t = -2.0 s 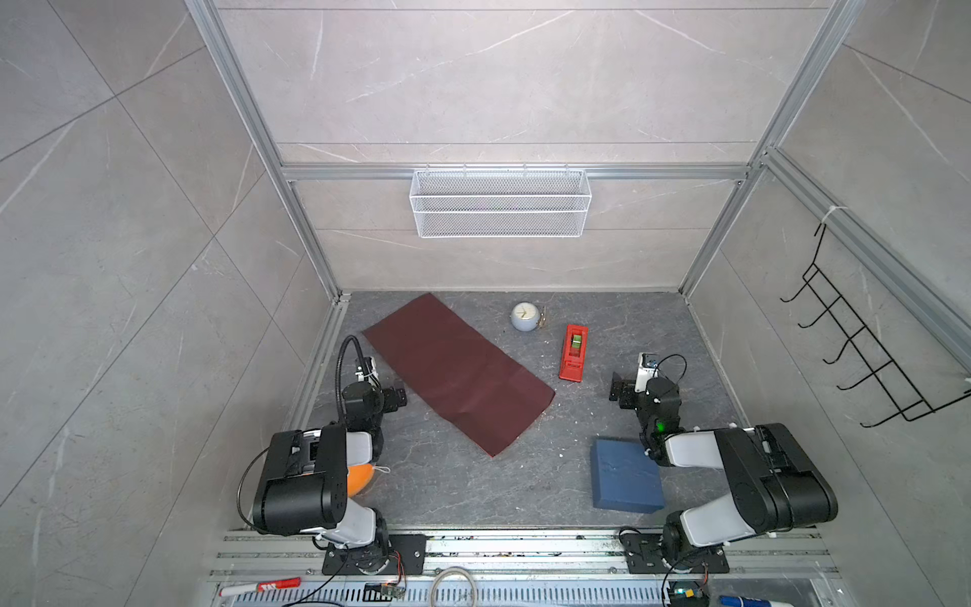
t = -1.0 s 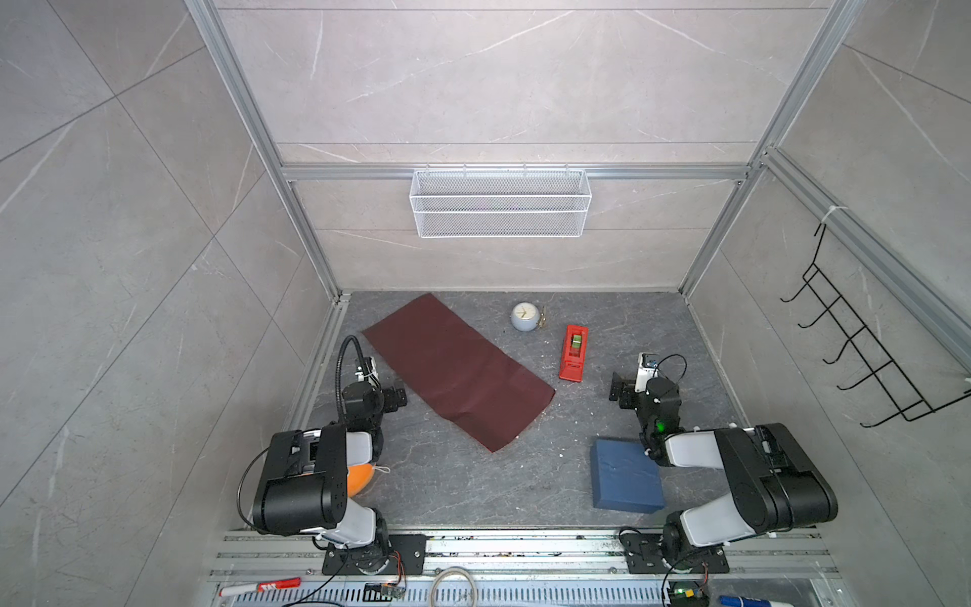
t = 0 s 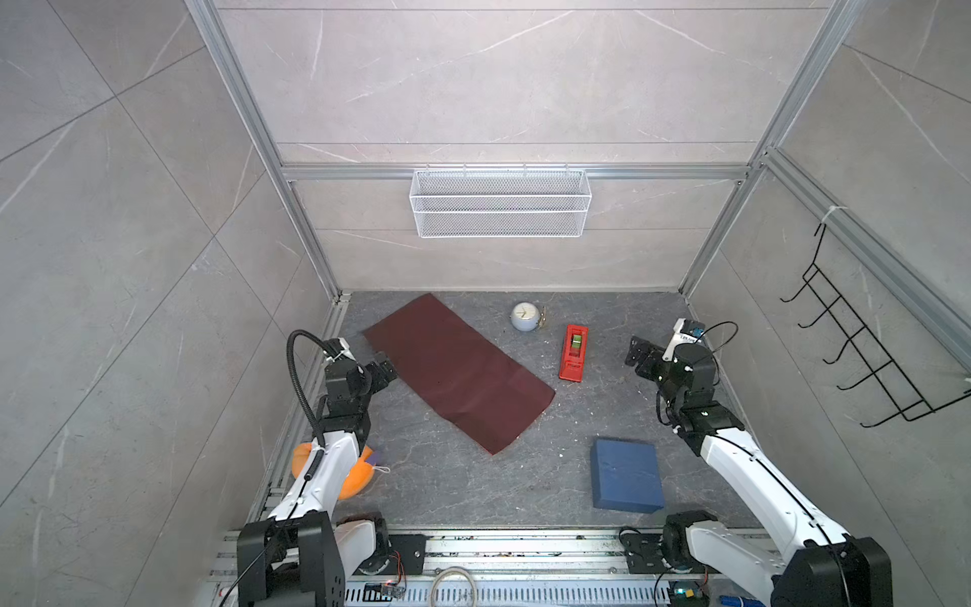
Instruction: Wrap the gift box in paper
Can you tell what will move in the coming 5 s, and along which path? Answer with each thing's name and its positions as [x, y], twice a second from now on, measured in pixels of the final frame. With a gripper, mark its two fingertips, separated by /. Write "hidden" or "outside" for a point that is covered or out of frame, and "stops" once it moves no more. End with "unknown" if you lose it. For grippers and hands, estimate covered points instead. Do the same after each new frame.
blue gift box: [627, 475] [627, 475] [627, 475] [627, 475] [627, 475] [628, 470] [623, 411] [627, 393] stops
robot's left gripper: [352, 372]/[384, 354] [452, 389]/[479, 383] [471, 423]/[498, 420] [501, 425]/[529, 434] [587, 472]/[603, 515] [594, 458]/[615, 496] [588, 402]/[613, 422] [565, 405]/[591, 423] [454, 391]/[477, 388] [460, 420]/[481, 417] [515, 459]/[538, 464]
robot's right gripper: [634, 338]/[669, 351] [597, 386]/[630, 396] [602, 411]/[638, 421] [607, 434]/[648, 443] [624, 427]/[662, 449] [622, 432]/[659, 455] [623, 385]/[653, 408] [634, 347]/[665, 365] [515, 422]/[545, 426] [522, 421]/[550, 431] [559, 421]/[586, 434]

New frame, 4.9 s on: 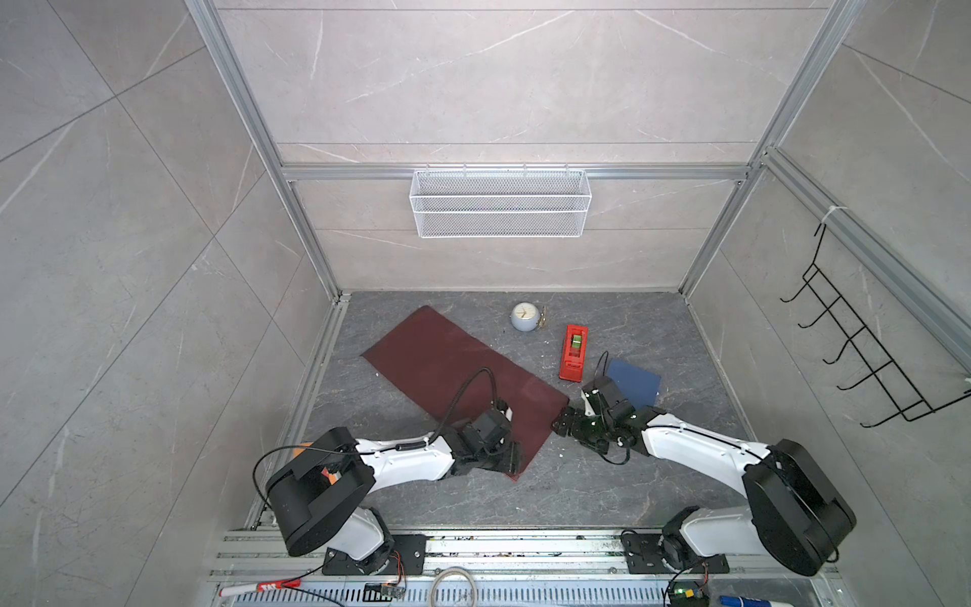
dark red wrapping paper: [464, 387] [465, 386] [464, 384] [460, 381] [454, 376] [469, 384] [486, 407] [500, 429] [510, 440] stops
robot's left gripper: [498, 453]/[521, 456] [489, 407]/[512, 406] [449, 400]/[473, 393] [444, 401]/[467, 393] [445, 396]/[468, 387] [446, 381]/[468, 371] [449, 403]/[469, 394] [464, 461]/[486, 457] [480, 466]/[505, 466] [450, 436]/[476, 431] [435, 474]/[458, 468]
robot's right gripper: [551, 426]/[579, 439] [550, 425]/[576, 436] [530, 425]/[553, 437] [533, 418]/[544, 426] [532, 414]/[536, 416] [543, 411]/[544, 411] [583, 449]/[584, 449] [604, 448]/[605, 449] [616, 440]/[621, 442] [613, 419]/[628, 424] [580, 412]/[594, 415]

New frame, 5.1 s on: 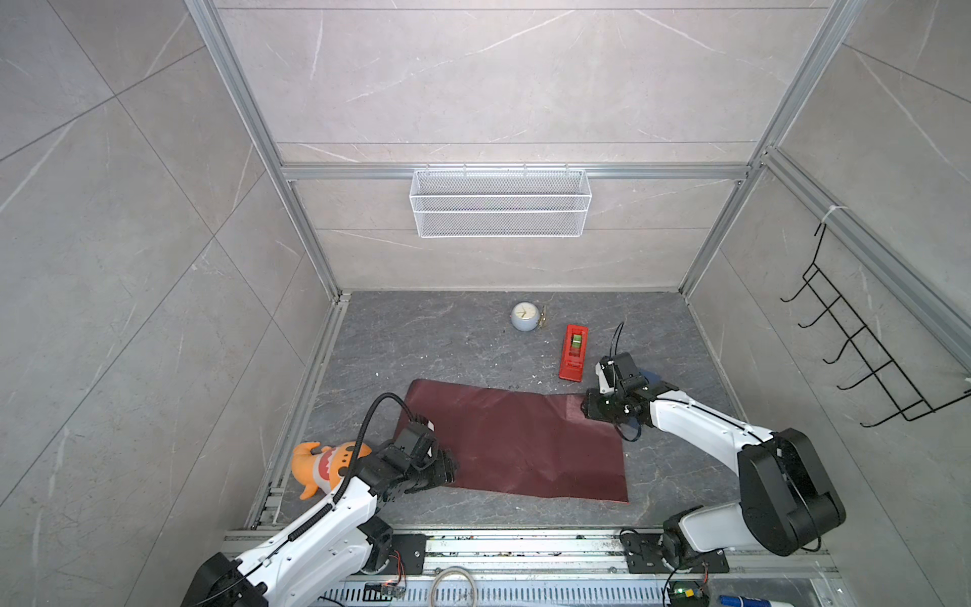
robot's left gripper: [435, 474]/[457, 468] [447, 447]/[470, 440] [460, 425]/[483, 419] [440, 442]/[463, 435] [419, 461]/[444, 452] [467, 393]/[495, 387] [546, 380]/[573, 383] [590, 363]/[613, 365] [604, 363]/[624, 364] [610, 376]/[632, 377] [611, 376]/[632, 375]
robot's right gripper: [581, 408]/[596, 410] [590, 385]/[610, 389] [587, 375]/[612, 380] [562, 410]/[582, 413] [546, 432]/[566, 434] [631, 363]/[657, 379] [639, 375]/[661, 395] [639, 364]/[660, 382] [646, 369]/[664, 388] [641, 376]/[656, 395] [643, 374]/[654, 391]

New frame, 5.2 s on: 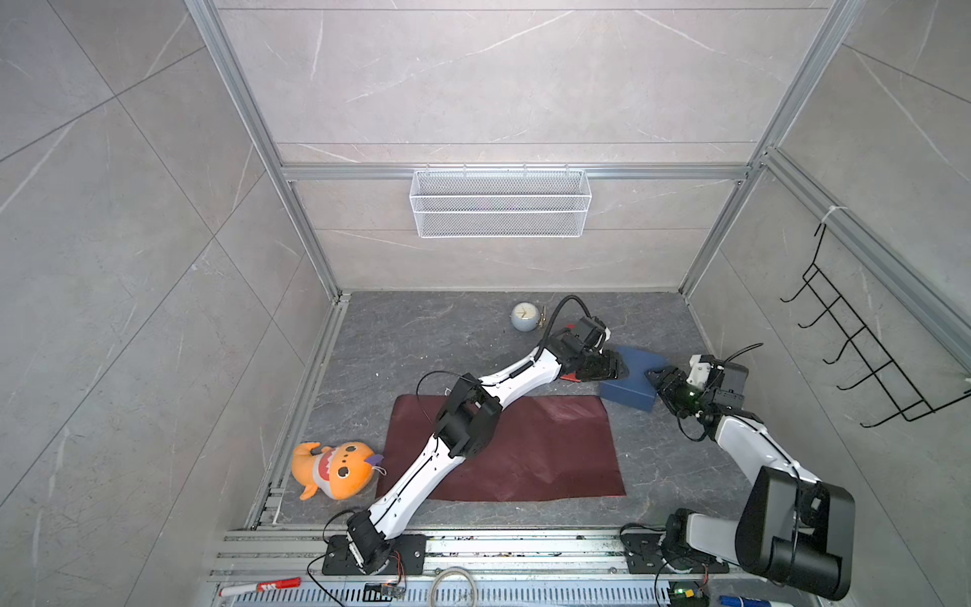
dark red wrapping paper: [502, 446] [502, 446] [495, 449] [476, 457] [480, 453] [487, 449] [489, 448] [496, 446] [515, 443] stops
blue gift box: [633, 378] [614, 388] [559, 430] [513, 439] [521, 436] [532, 433] [532, 432] [539, 432] [554, 430] stops
robot's left gripper: [611, 377]/[631, 375] [592, 384]/[614, 382] [535, 434]/[558, 434] [488, 450]/[511, 447] [489, 449]/[512, 445] [504, 435]/[530, 431] [466, 432]/[483, 426] [476, 454]/[491, 450] [503, 448]/[519, 446] [508, 419]/[538, 424] [565, 393]/[597, 420]
robot's right gripper: [645, 372]/[656, 388] [626, 381]/[638, 395] [565, 425]/[583, 434] [518, 429]/[537, 434] [518, 431]/[541, 436] [569, 412]/[592, 421] [570, 426]/[583, 433] [585, 422]/[592, 428] [616, 416]/[625, 424] [595, 423]/[604, 428] [601, 430]/[606, 434]

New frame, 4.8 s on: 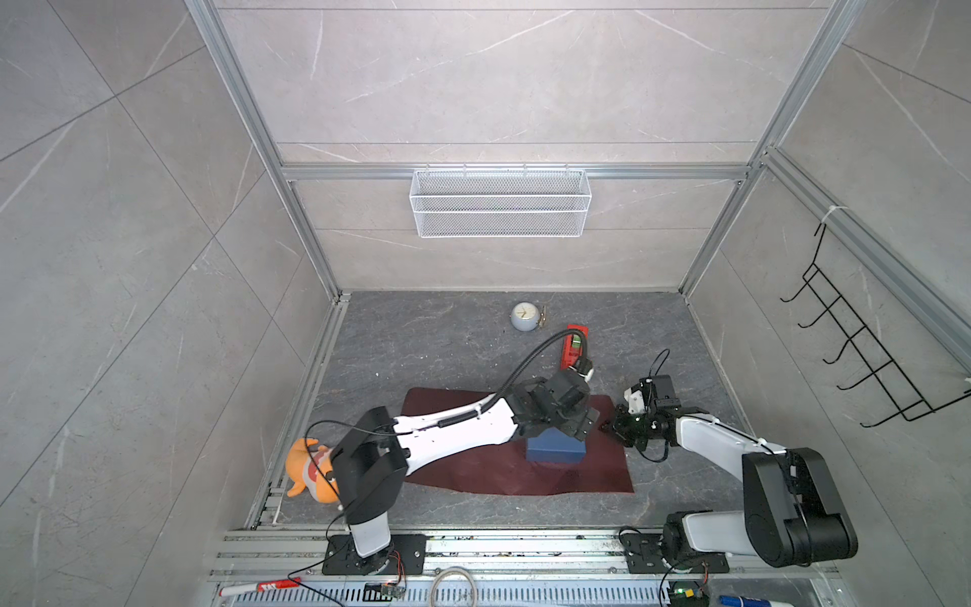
blue gift box: [555, 429] [555, 429] [536, 426] [520, 426] [517, 431] [517, 443] [517, 445] [516, 445] [514, 436] stops
robot's left gripper: [556, 395]/[590, 416] [560, 393]/[587, 421] [536, 396]/[564, 421] [518, 400]/[549, 419] [521, 375]/[549, 384] [504, 402]/[529, 408] [472, 405]/[498, 405] [453, 433]/[468, 428] [465, 415]/[477, 411] [458, 414]/[471, 410] [468, 405]/[489, 396]
robot's right gripper: [599, 428]/[604, 432] [602, 431]/[606, 434] [603, 431]/[606, 434] [602, 428]/[606, 432] [593, 420]/[599, 425] [593, 423]/[598, 427] [592, 416]/[600, 423] [534, 430]/[554, 437] [525, 422]/[542, 428] [527, 421]/[548, 425] [530, 417]/[550, 424]

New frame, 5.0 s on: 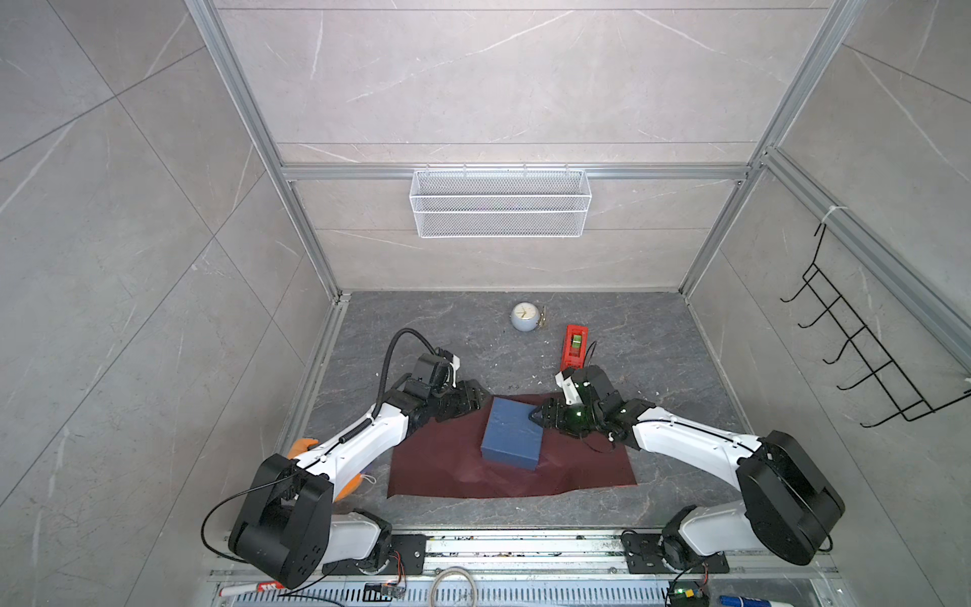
robot's left gripper: [469, 405]/[489, 397] [486, 430]/[506, 423] [485, 438]/[503, 430] [483, 441]/[502, 433] [483, 440]/[502, 432] [479, 439]/[501, 431] [460, 425]/[484, 417] [457, 426]/[472, 418] [463, 415]/[477, 408] [459, 410]/[479, 399] [467, 419]/[490, 412]
robot's right gripper: [530, 417]/[550, 424] [525, 414]/[544, 421] [522, 418]/[539, 424] [518, 418]/[536, 425] [517, 416]/[536, 423] [518, 418]/[539, 425] [545, 402]/[569, 410] [553, 411]/[571, 421] [555, 412]/[571, 420] [565, 406]/[585, 414] [588, 418]/[616, 426]

